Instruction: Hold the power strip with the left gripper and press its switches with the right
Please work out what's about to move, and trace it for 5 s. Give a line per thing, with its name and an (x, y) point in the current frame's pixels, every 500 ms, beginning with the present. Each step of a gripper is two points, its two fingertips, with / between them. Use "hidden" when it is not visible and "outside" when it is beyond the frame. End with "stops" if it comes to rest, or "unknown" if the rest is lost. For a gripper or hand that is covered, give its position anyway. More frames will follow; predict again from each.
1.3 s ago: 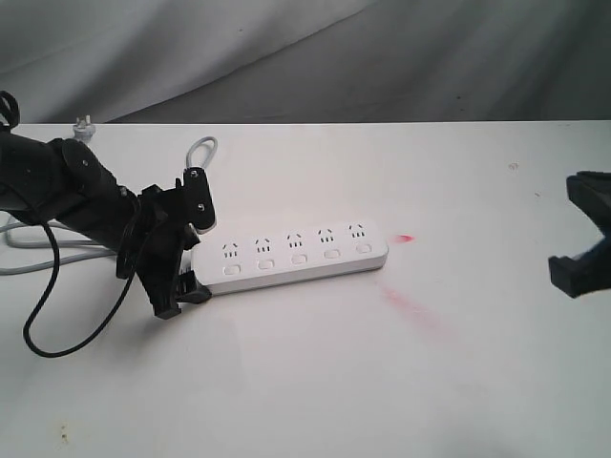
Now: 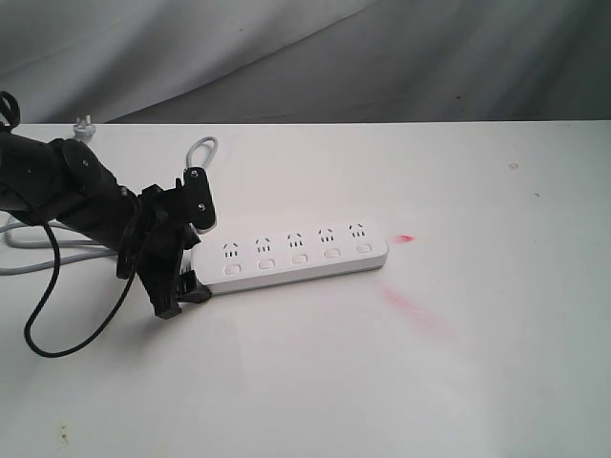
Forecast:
robot's left gripper: (197, 246)/(206, 296) (197, 246)/(206, 296) (197, 246)/(206, 296) (197, 246)/(206, 296) (194, 232)/(207, 301) (184, 157)/(203, 236) outside/(112, 9) outside outside outside outside

